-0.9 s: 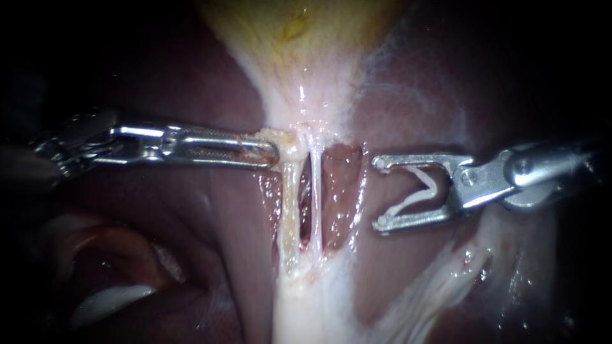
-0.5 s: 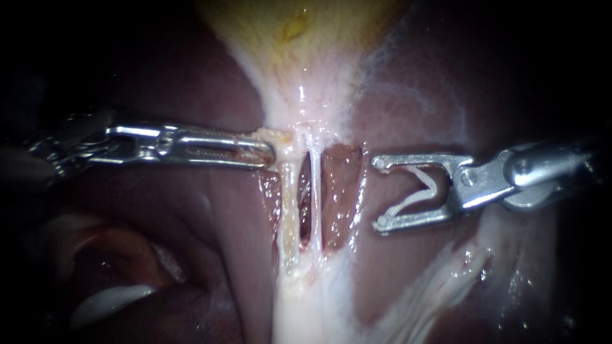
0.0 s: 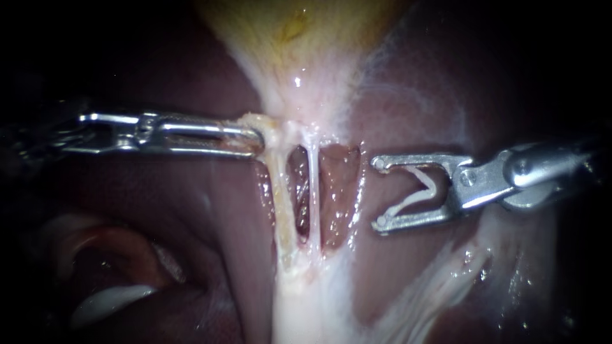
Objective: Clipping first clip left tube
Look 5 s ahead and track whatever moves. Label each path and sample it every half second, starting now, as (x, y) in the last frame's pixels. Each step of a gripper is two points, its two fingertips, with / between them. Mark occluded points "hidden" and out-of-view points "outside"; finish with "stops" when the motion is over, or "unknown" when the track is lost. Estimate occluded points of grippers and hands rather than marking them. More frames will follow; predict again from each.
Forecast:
white surgical clip: (413, 191) (398, 191) (370, 196) (332, 207) (311, 217) (289, 228) (274, 236) (269, 241) (266, 241) stops
yellowish cystic duct: (282, 205) (277, 202) (274, 200) (274, 199) (273, 199) (271, 198) (270, 198) (268, 197) stops
left gripper: (263, 140)/(263, 148) (256, 132)/(256, 141) stops
right gripper: (373, 161)/(374, 227) (359, 161)/(359, 226) (333, 166)/(330, 229) (299, 179)/(293, 238) (279, 193)/(274, 249) (260, 206)/(256, 259) (245, 217)/(242, 268) (237, 225)/(236, 272) (234, 231)/(234, 268) (232, 237)/(232, 260) (230, 243)/(229, 253)

